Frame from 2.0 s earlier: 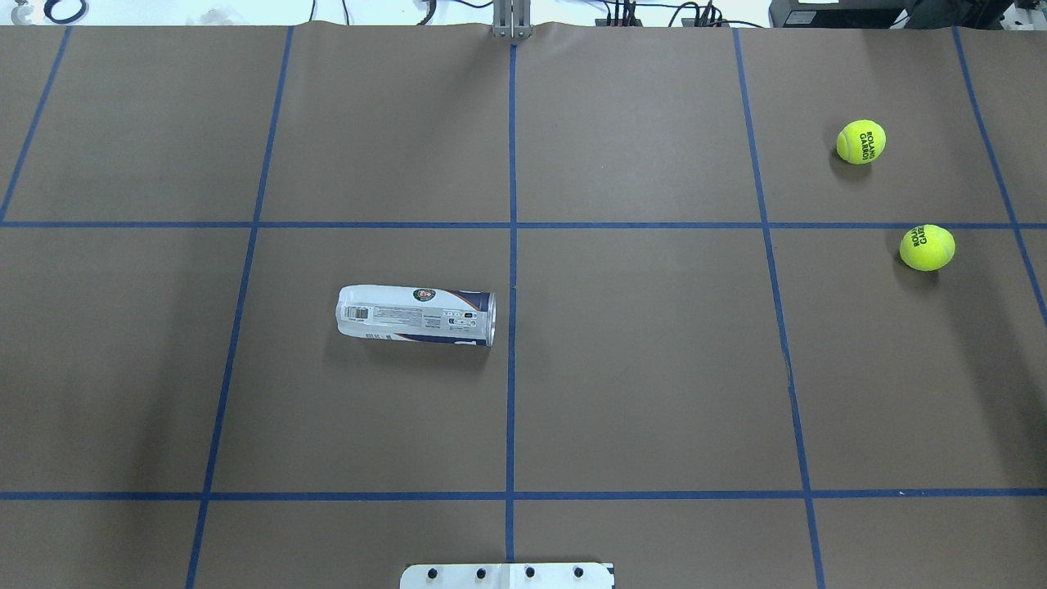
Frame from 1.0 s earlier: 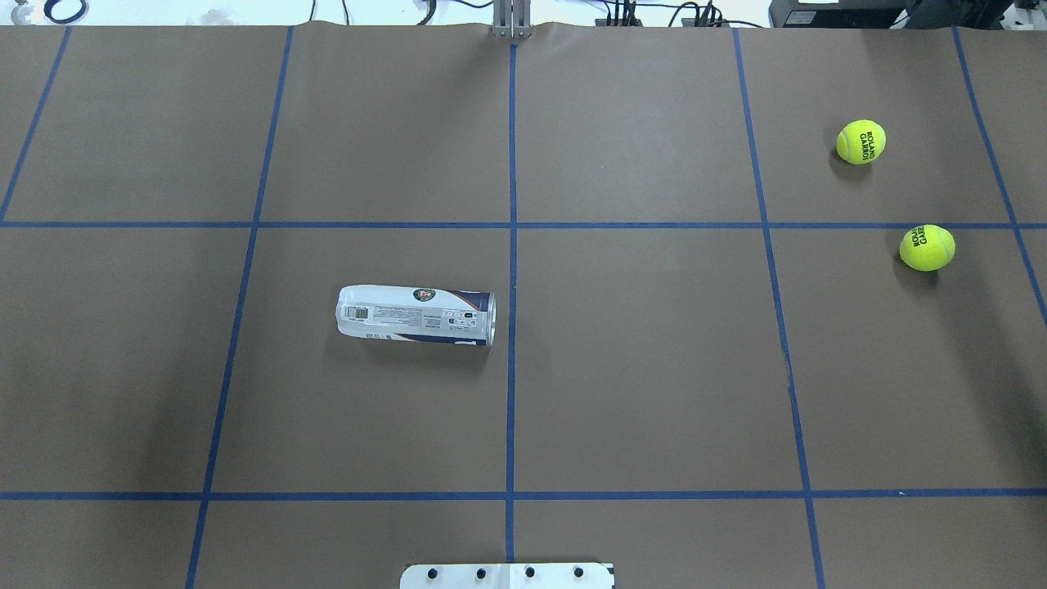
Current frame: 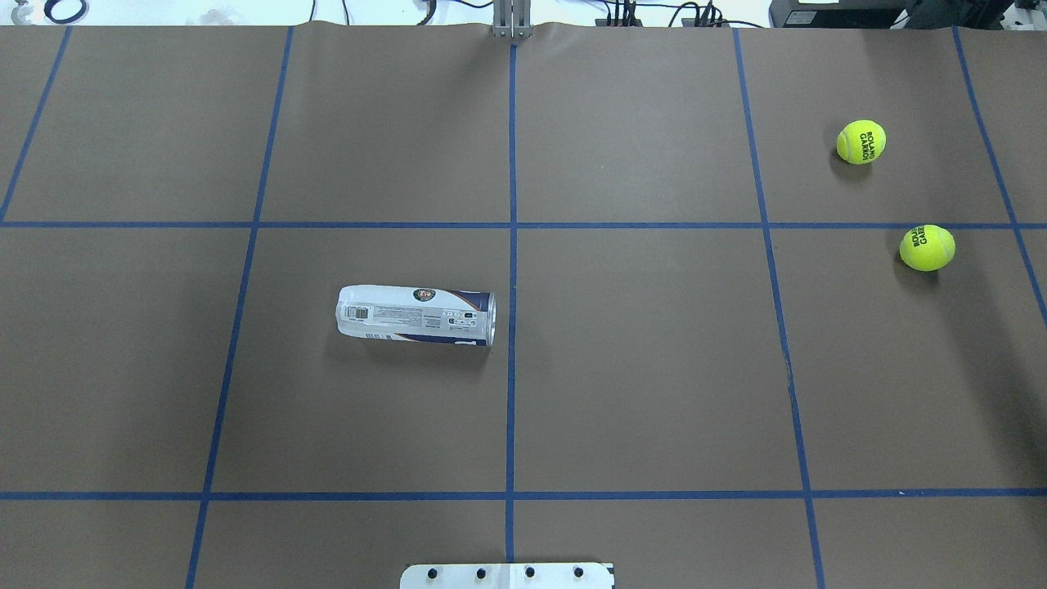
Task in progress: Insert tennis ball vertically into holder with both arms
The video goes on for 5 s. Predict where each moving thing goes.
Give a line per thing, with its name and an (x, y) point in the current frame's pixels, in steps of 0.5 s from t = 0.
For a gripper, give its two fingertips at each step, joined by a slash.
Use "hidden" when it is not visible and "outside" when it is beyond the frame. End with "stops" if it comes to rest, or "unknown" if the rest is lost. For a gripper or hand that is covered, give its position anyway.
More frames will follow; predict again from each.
robot's left gripper: outside outside/(16, 80) (196, 26)/(227, 85) (347, 104)/(367, 164) (411, 170)/(420, 233) (439, 220)/(438, 285) (461, 259)/(457, 324) (480, 275)/(479, 338) (481, 282)/(481, 343) stops

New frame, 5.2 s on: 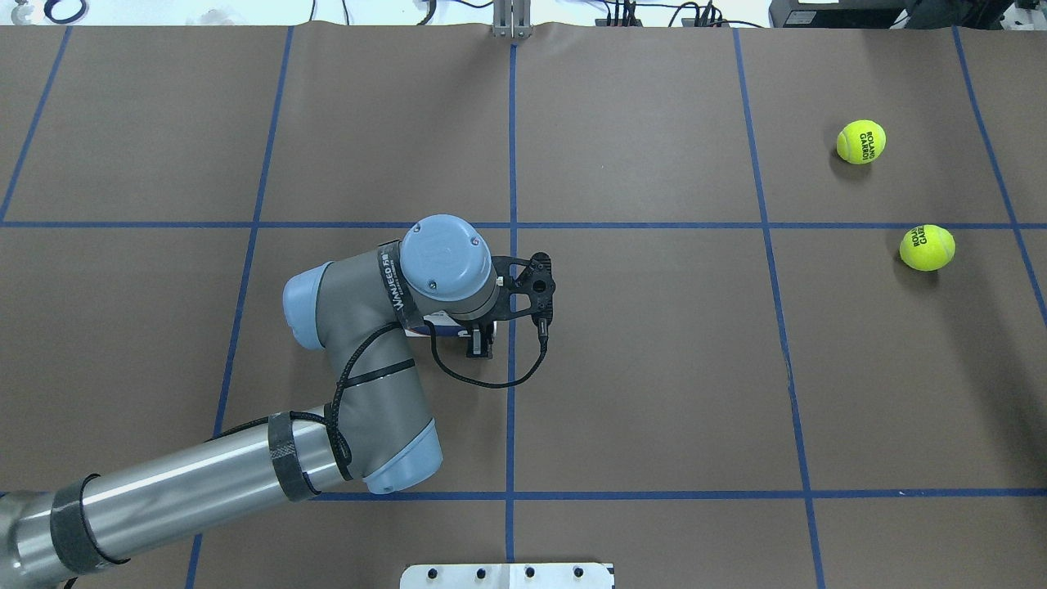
clear tennis ball can: (417, 309) (438, 283) (489, 252) (543, 233) (568, 217) (543, 218) (530, 233) (523, 245) (518, 242) stops
robot's left gripper: (484, 288)/(484, 339) (503, 267)/(504, 315) (560, 207)/(567, 263) (616, 177)/(635, 235) (605, 149)/(630, 205) (558, 158)/(582, 209) (538, 172)/(564, 227) (544, 187)/(570, 243) (531, 165)/(564, 224) (515, 128)/(552, 186) (482, 127)/(516, 185)

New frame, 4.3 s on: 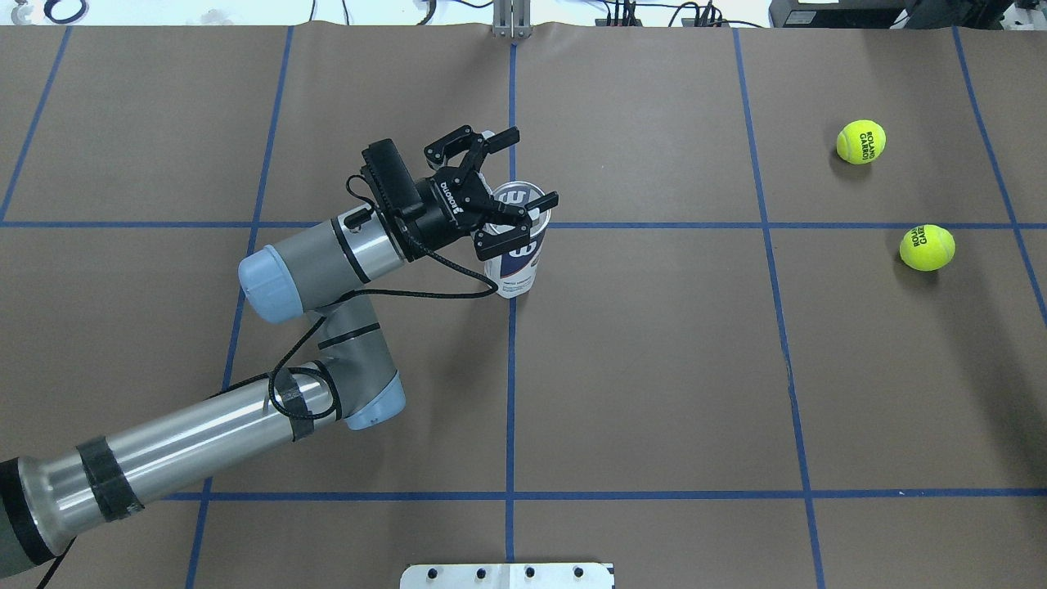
robot's left gripper: (521, 138)/(557, 197) (502, 122)/(538, 180) (437, 146)/(462, 207) (413, 188)/(428, 246) (462, 216)/(477, 274) (479, 201)/(496, 261) (487, 195)/(505, 254) (501, 197)/(518, 256) stops
robot's right gripper: outside outside outside outside outside outside outside outside outside (1034, 201)/outside (934, 220)/(990, 218)

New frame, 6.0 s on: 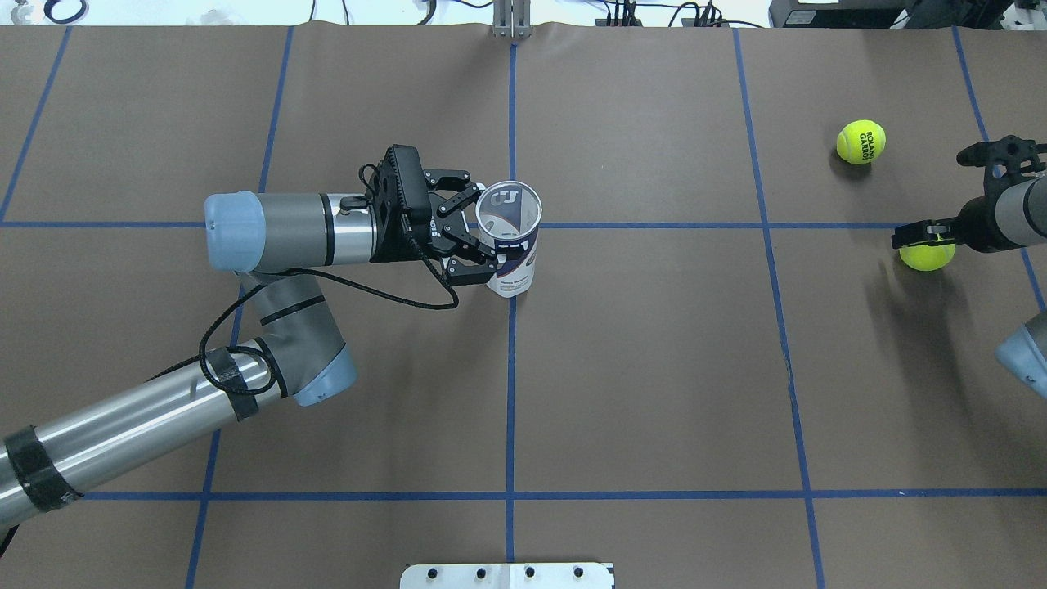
yellow tennis ball: (926, 247) (899, 228) (795, 164) (681, 135) (591, 132) (543, 175) (518, 192) (510, 203) (508, 222) (508, 246) (507, 265)
robot's right gripper: (894, 242)/(949, 239) (881, 226)/(920, 224) (768, 152)/(805, 161) (653, 96)/(692, 121) (544, 110)/(591, 142) (513, 158)/(562, 186) (500, 171)/(549, 197) (491, 164)/(547, 194) (485, 160)/(555, 195) (502, 148)/(574, 181) (614, 93)/(688, 114)

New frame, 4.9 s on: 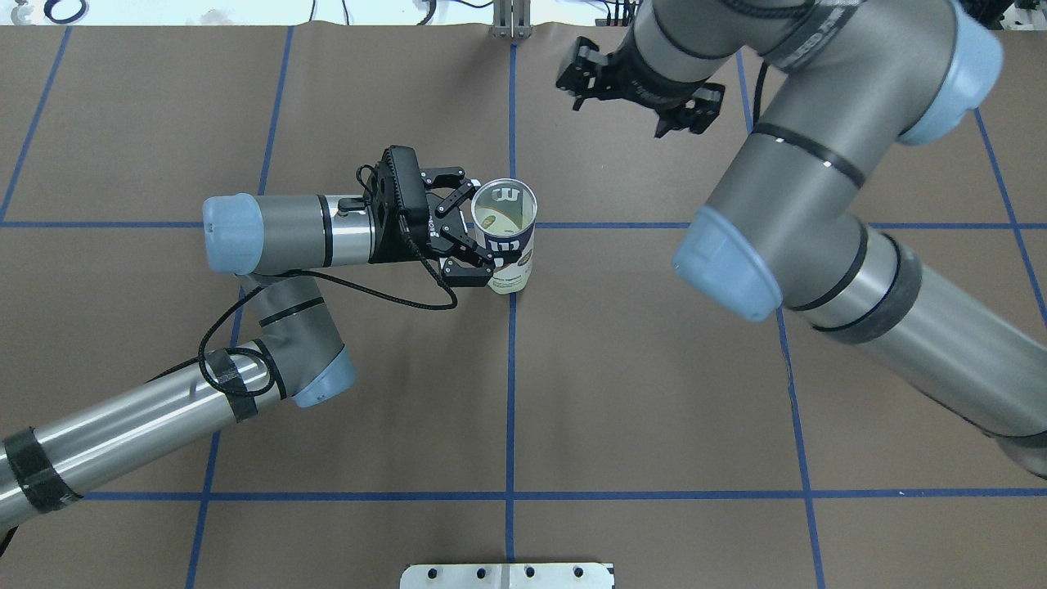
yellow tennis ball: hidden hidden (861, 142) (861, 142) (861, 142) (851, 139) (812, 124) (773, 110) (725, 100) (628, 111) (530, 122)
robot's right gripper: (581, 104)/(655, 129) (739, 71)/(812, 75) (832, 63)/(893, 59) (852, 83)/(908, 76) (853, 119)/(906, 110) (838, 144)/(891, 133) (839, 154)/(885, 143) (804, 119)/(843, 115) (685, 101)/(723, 109) (558, 93)/(597, 117) (492, 117)/(539, 144)

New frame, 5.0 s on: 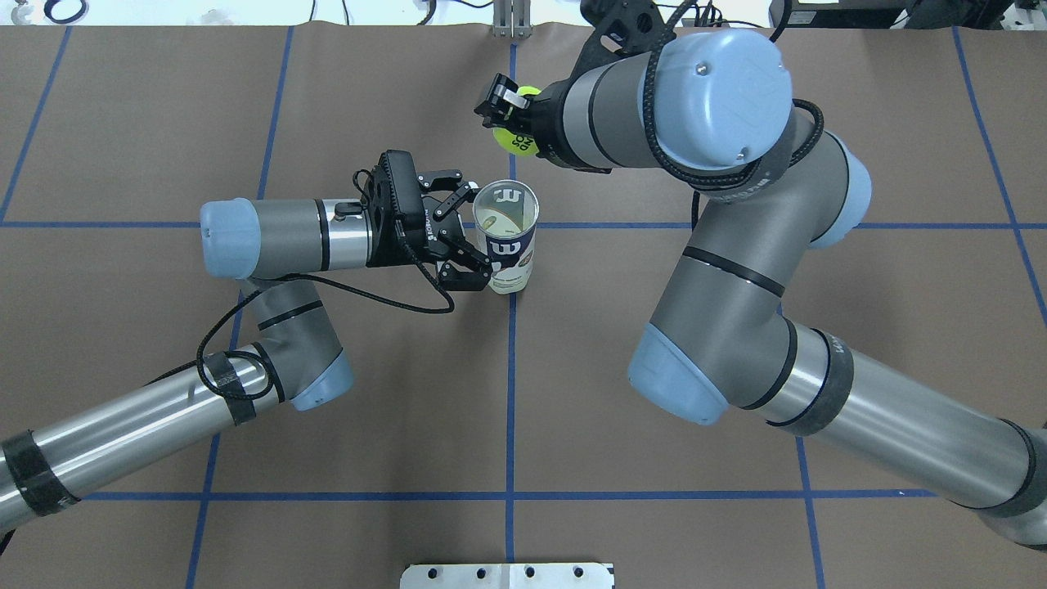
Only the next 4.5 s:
yellow tennis ball: (523, 123) (518, 153) (513, 183) (507, 196) (501, 205) (502, 206) (504, 208) (506, 214) (507, 231) (508, 238)
robot's right gripper: (491, 120)/(538, 147) (482, 163)/(532, 186) (487, 177)/(538, 199) (466, 170)/(539, 202) (465, 172)/(540, 199) (480, 179)/(543, 198) (513, 193)/(514, 193) (519, 199)/(519, 199) (509, 189)/(511, 189) (527, 97)/(585, 119)

